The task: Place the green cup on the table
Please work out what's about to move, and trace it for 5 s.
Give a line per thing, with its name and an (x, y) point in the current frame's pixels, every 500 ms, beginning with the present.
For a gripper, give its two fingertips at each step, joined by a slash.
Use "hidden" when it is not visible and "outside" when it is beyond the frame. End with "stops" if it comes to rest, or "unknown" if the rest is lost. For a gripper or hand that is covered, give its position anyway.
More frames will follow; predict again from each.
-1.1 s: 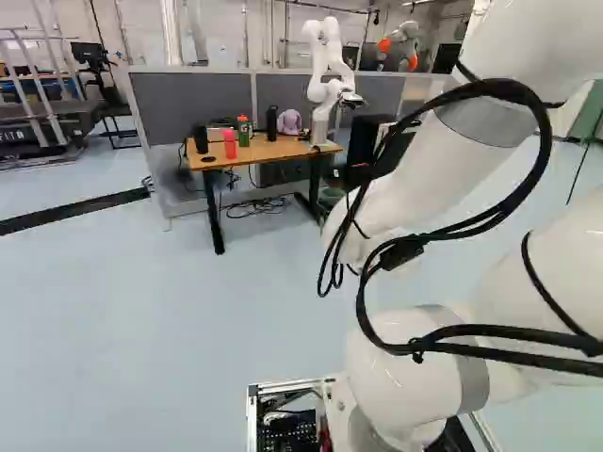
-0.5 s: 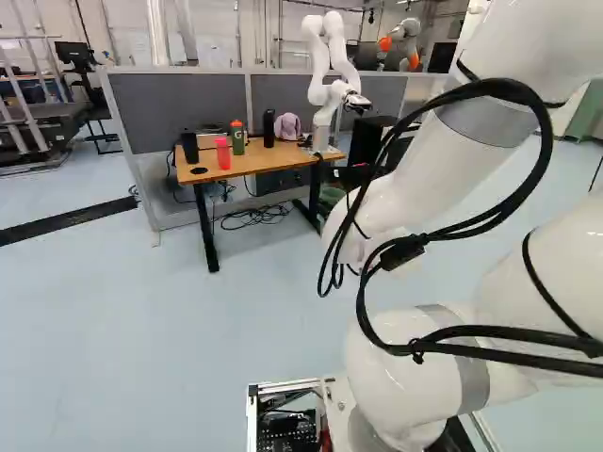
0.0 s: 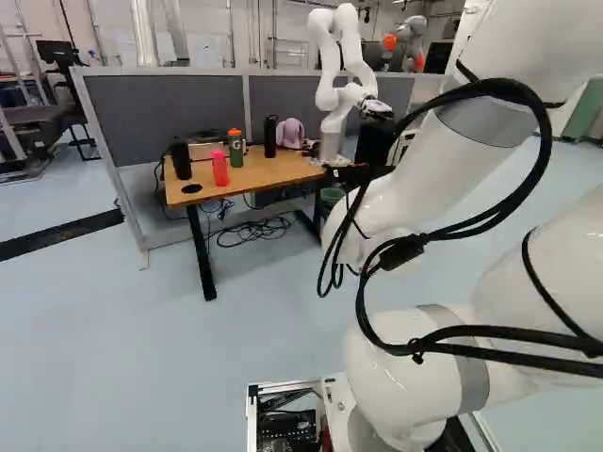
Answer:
black robot gripper: (318, 209)/(346, 203) (318, 209)/(346, 203) (316, 203)/(343, 198) (314, 192)/(339, 187) (312, 181)/(335, 176) (310, 170)/(332, 166) (306, 168)/(326, 163) (301, 165)/(321, 161) (298, 168)/(318, 164) (296, 173)/(316, 169) (295, 177)/(318, 172)

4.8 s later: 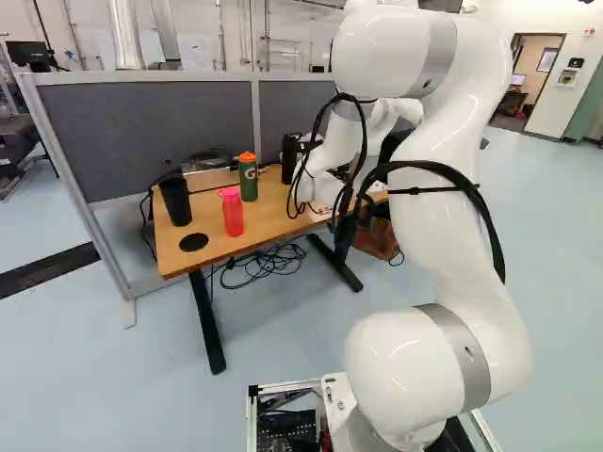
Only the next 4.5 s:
black robot gripper: (296, 176)/(316, 172) (295, 177)/(320, 172) (294, 177)/(325, 171) (296, 177)/(327, 171) (296, 179)/(330, 173) (296, 180)/(332, 174) (295, 182)/(334, 176) (298, 190)/(340, 183) (303, 199)/(347, 191) (307, 208)/(354, 200)

